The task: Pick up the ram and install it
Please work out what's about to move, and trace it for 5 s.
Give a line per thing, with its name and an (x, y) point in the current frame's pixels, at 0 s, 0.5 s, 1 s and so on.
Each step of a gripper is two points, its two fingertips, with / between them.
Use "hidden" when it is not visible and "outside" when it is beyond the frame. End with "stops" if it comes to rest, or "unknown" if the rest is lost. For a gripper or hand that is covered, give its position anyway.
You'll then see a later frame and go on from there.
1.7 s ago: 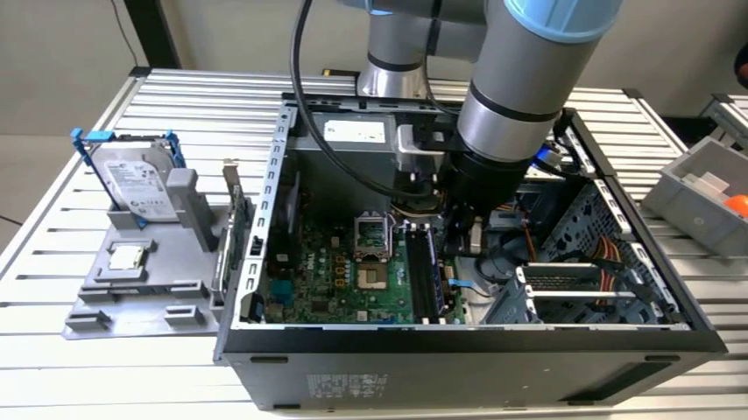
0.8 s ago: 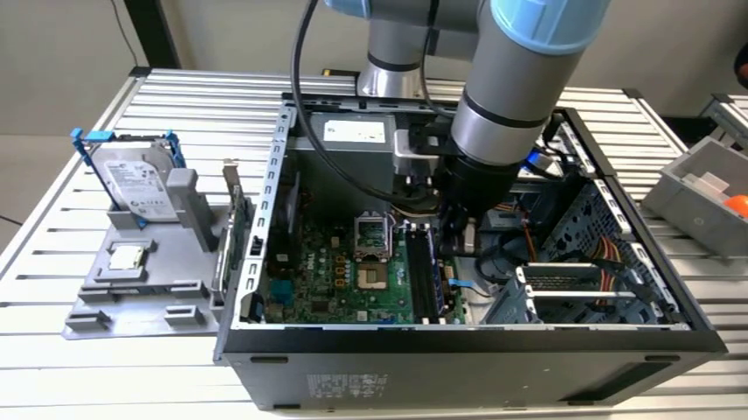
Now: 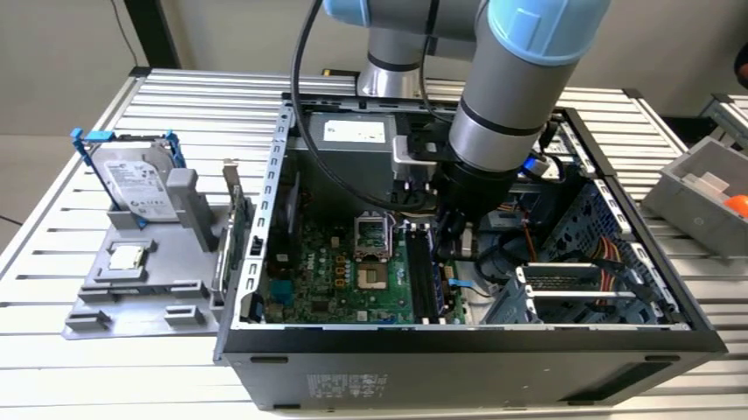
gripper: (438, 259)/(438, 259) (438, 259)/(438, 259) (438, 261)/(438, 261) (437, 262)/(437, 262) (437, 263)/(437, 263) (436, 265)/(436, 265) (438, 261)/(438, 261) (441, 251)/(441, 251) (445, 241)/(445, 241) (450, 229)/(450, 229) (453, 219)/(453, 219)

